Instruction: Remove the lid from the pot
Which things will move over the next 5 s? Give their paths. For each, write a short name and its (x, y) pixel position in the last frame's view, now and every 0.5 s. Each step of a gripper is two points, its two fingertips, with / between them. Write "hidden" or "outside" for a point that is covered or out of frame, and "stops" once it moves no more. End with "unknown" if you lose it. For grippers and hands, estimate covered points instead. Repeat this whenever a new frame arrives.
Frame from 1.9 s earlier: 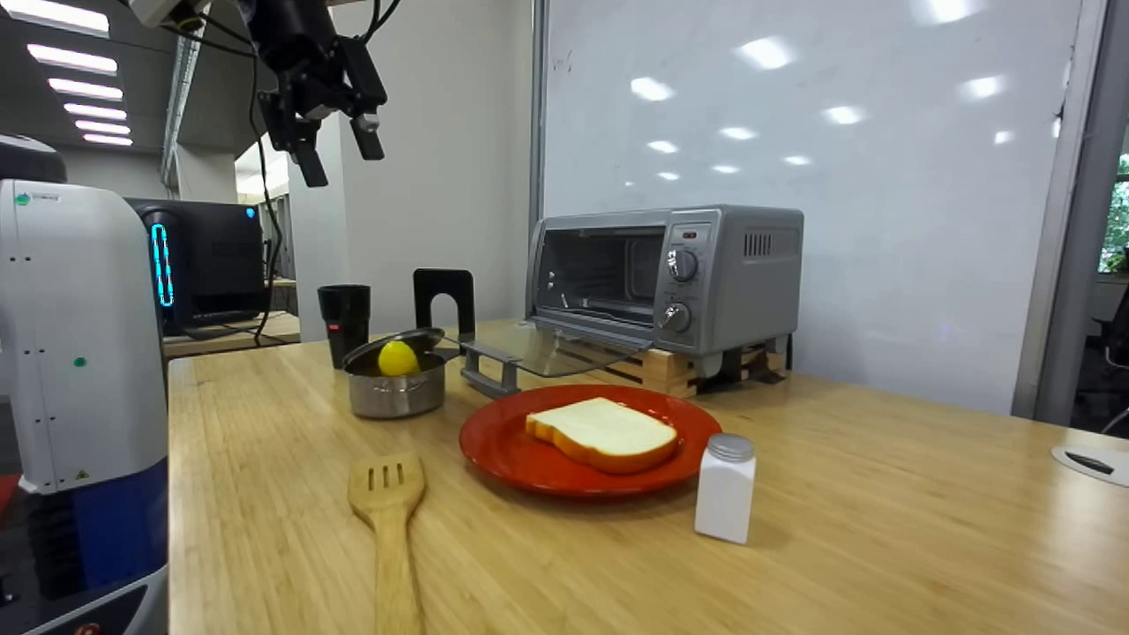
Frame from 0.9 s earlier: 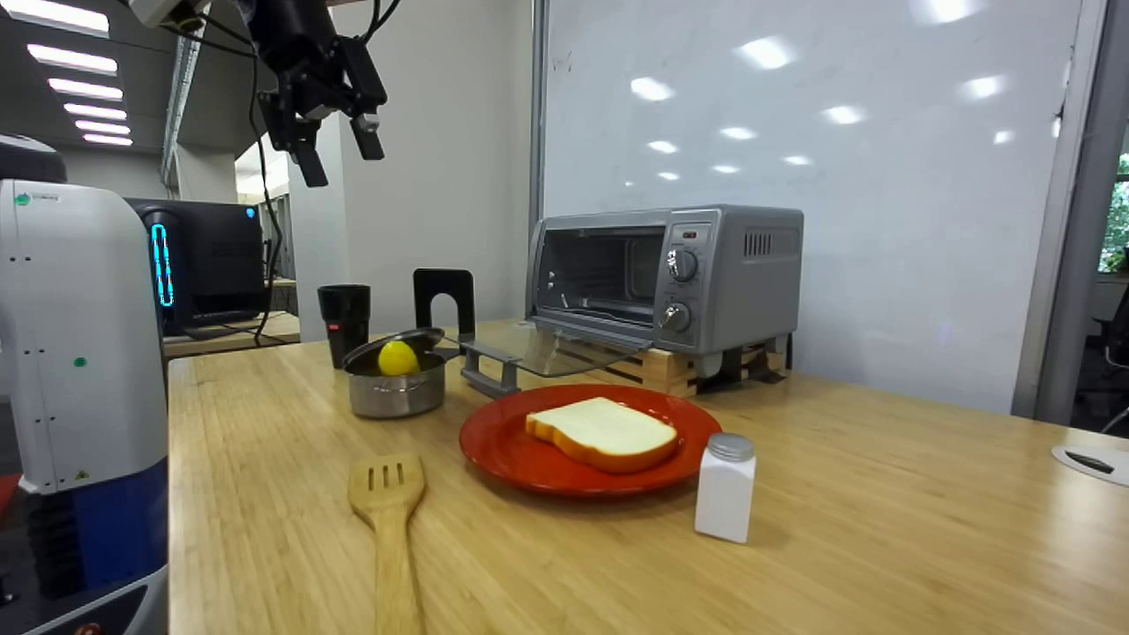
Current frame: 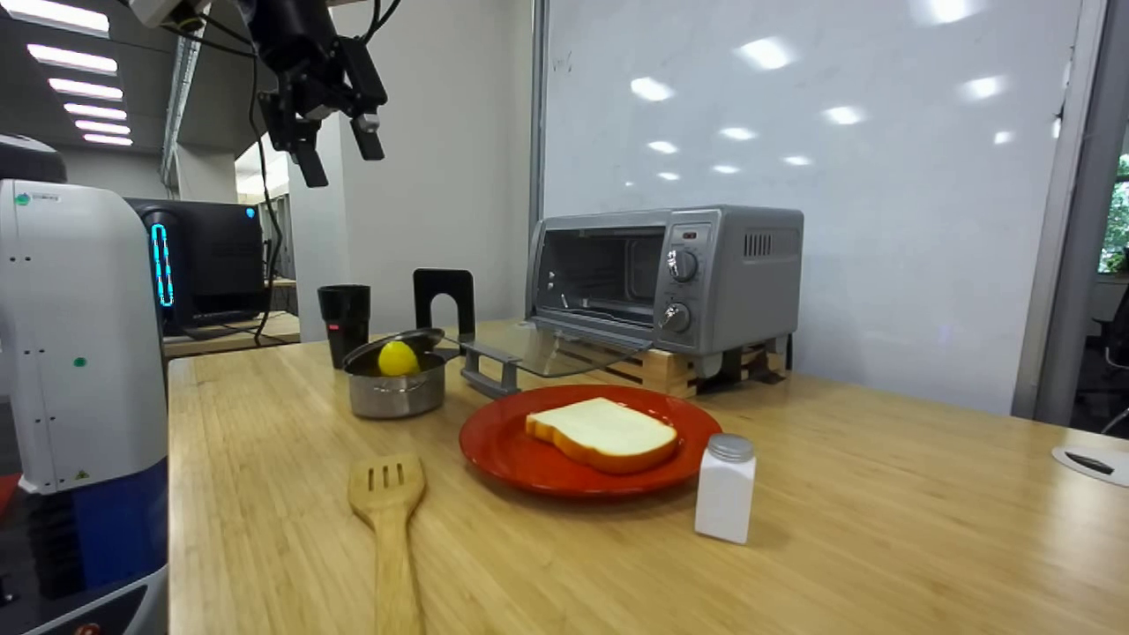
gripper: (376, 159)/(323, 184) (382, 156)/(330, 181) (443, 150)/(372, 168) (440, 203)/(367, 207) (422, 260)/(347, 255) (410, 293)/(335, 279) (435, 298)/(374, 284) (439, 289)/(389, 292) (436, 292)/(378, 301) (428, 306)/(365, 315) (426, 309)/(363, 318)

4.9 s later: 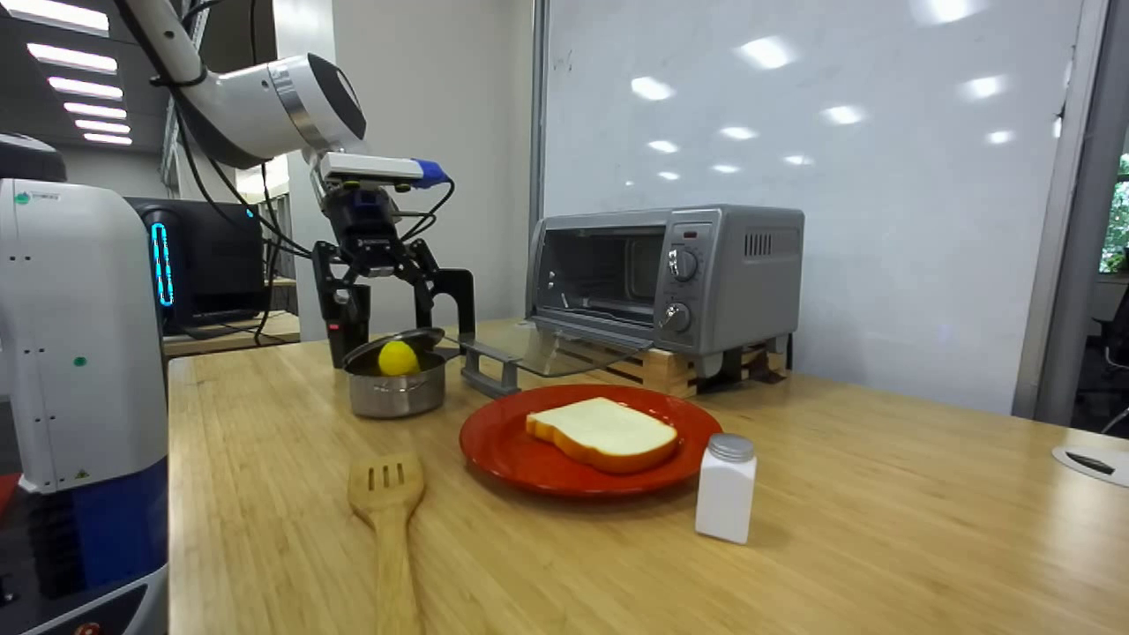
gripper: (426, 309)/(363, 318) (426, 309)/(363, 318) (424, 310)/(361, 318) (416, 316)/(351, 324) (410, 327)/(343, 335) (410, 326)/(343, 334) (423, 322)/(357, 331) (434, 325)/(370, 335) (427, 331)/(366, 341) (423, 346)/(381, 354) (412, 351)/(403, 354)

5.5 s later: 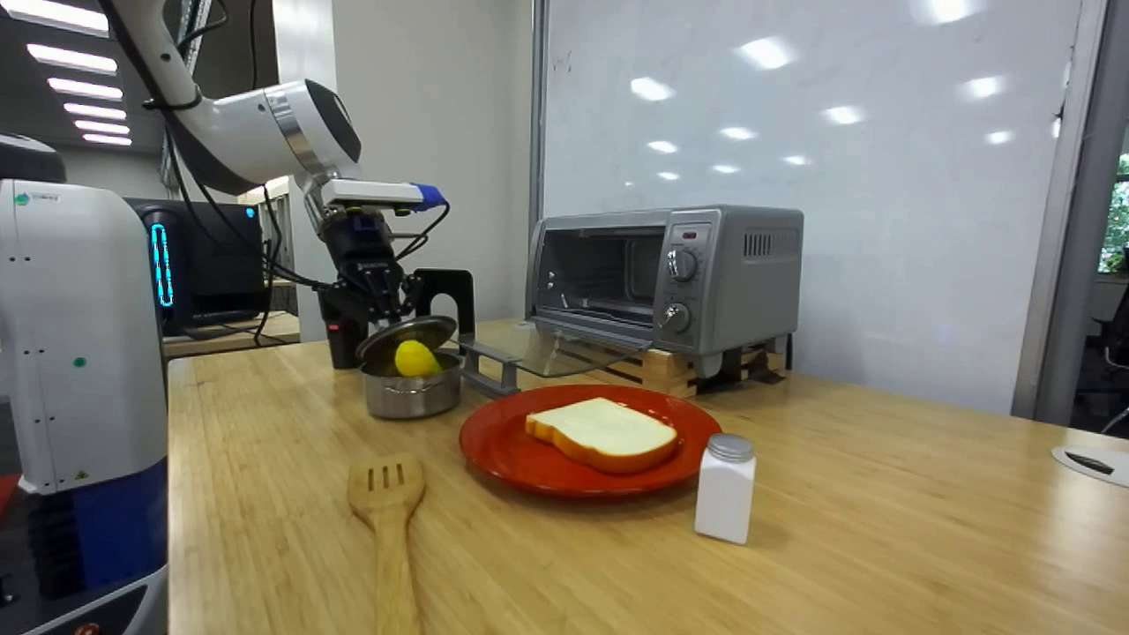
steel pot lid: (406, 339) (379, 286) (370, 244) (392, 231) (438, 249) (492, 278) (527, 345) (515, 420) (483, 462) (443, 487) (413, 500)
gripper: (404, 345)/(402, 346) (376, 294)/(374, 294) (372, 245)/(370, 245) (404, 227)/(401, 228) (441, 229)/(438, 231) (506, 249)/(503, 250) (563, 311)/(560, 311) (553, 393)/(551, 391) (529, 432)/(527, 430) (484, 468)/(483, 466) (468, 480)/(466, 477)

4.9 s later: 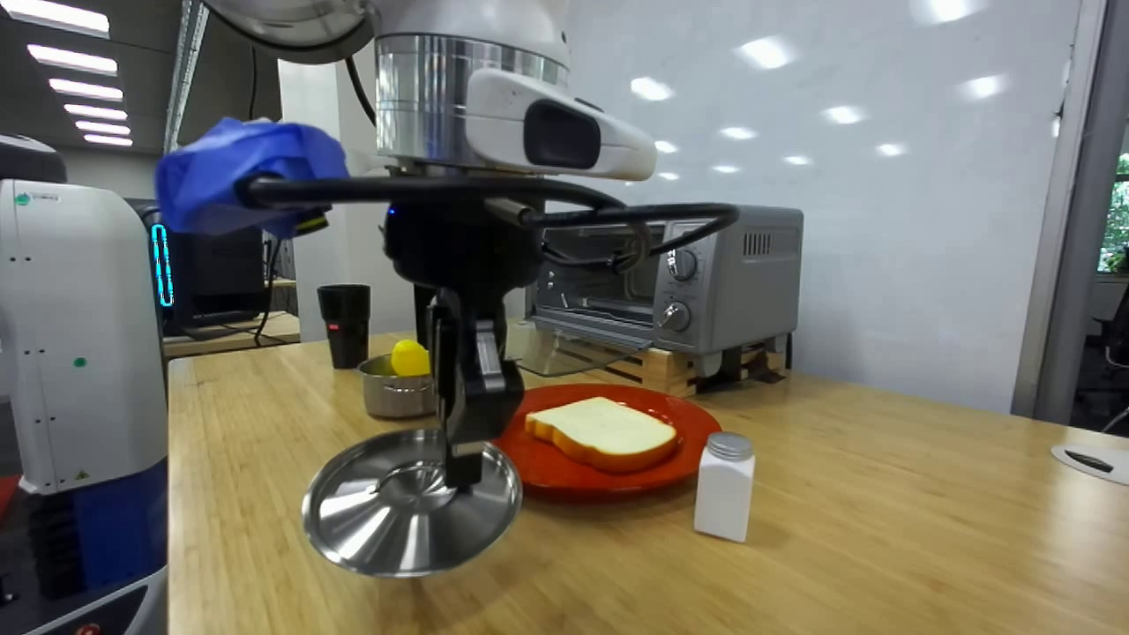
steel pot lid: (411, 503) (427, 498) (448, 496) (448, 496) (498, 522) (560, 555) (593, 573) stops
gripper: (466, 481)/(465, 478) (496, 478)/(494, 475) (505, 475)/(503, 473) (505, 474)/(503, 472) (539, 485)/(537, 483) (613, 529)/(611, 526) (640, 551)/(638, 549) (639, 548)/(637, 546) (647, 555)/(619, 534) (661, 504)/(583, 482) (603, 314)/(517, 338)

